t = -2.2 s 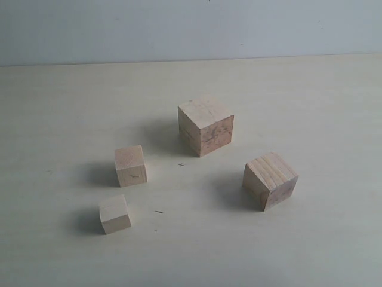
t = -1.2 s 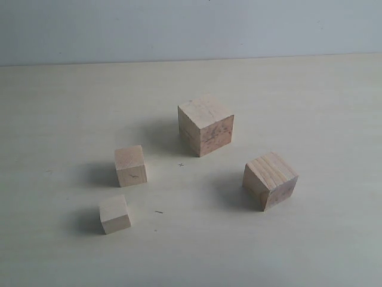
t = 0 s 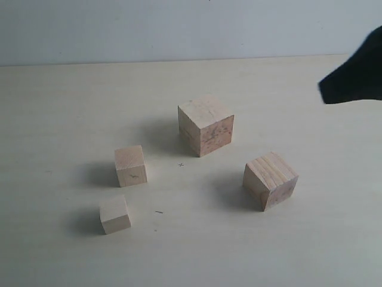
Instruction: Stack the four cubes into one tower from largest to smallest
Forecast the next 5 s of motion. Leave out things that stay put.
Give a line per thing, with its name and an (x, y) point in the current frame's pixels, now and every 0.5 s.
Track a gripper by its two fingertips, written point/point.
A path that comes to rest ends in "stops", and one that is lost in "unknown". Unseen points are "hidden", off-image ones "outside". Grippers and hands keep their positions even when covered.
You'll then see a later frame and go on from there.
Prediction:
largest wooden cube: (206, 124) (206, 124) (206, 124) (206, 124) (206, 124) (206, 124) (212, 125) (217, 126) stops
black robot gripper: (322, 97)/(340, 90) (262, 98)/(291, 86) (201, 99)/(241, 83) (188, 110)/(231, 91) (188, 124)/(230, 103) (188, 139)/(230, 115) (193, 136)/(236, 117) (198, 134)/(242, 120) (200, 132)/(245, 121) (199, 132)/(244, 120) (198, 122)/(246, 112)

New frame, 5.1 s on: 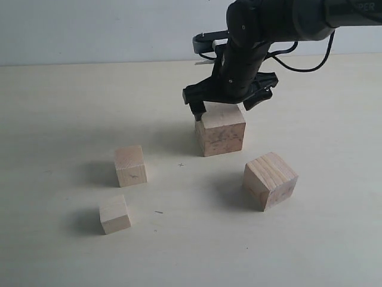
second-largest striped wooden cube: (270, 181) (270, 181) (270, 181) (270, 181) (269, 181) (268, 174) (261, 132) (229, 84) (223, 92) (222, 99) (220, 101)
black robot gripper: (198, 120)/(247, 109) (210, 111)/(263, 94) (243, 158)/(298, 135) (247, 181)/(300, 156) (246, 194)/(295, 168) (252, 182)/(289, 162) (243, 139)/(285, 119) (210, 88)/(254, 73) (205, 97)/(246, 81) (204, 103)/(244, 87) (203, 106)/(242, 90)

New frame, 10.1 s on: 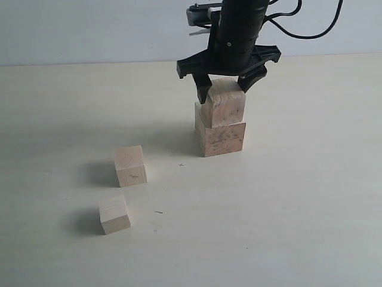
second-largest striped wooden cube: (223, 102) (221, 103) (220, 103) (220, 98) (220, 95) (220, 98) stops
black robot gripper: (202, 103)/(244, 93) (200, 104)/(242, 93) (203, 103)/(241, 93) (203, 97)/(241, 87) (203, 94)/(241, 85) (203, 97)/(241, 88) (203, 99)/(241, 90) (200, 95)/(241, 86) (202, 81)/(246, 73) (210, 35)/(260, 27) outside

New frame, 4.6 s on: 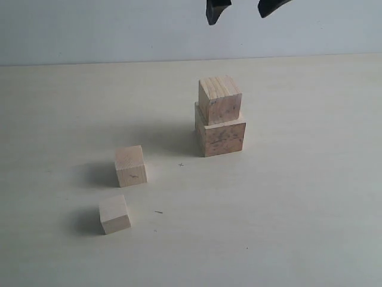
second-smallest wooden cube: (131, 166) (131, 166) (131, 166) (131, 166) (131, 166) (131, 166) (131, 166) (131, 166) (155, 129) (185, 84) (215, 38)
black robot gripper: (211, 24)/(263, 17) outside (237, 65)/(278, 51) (212, 87)/(247, 71) (170, 123)/(197, 103) (129, 159)/(147, 136) (120, 176)/(128, 150) (133, 180)/(131, 153) (154, 141)/(163, 117) (177, 92)/(201, 72) (199, 42)/(240, 27)

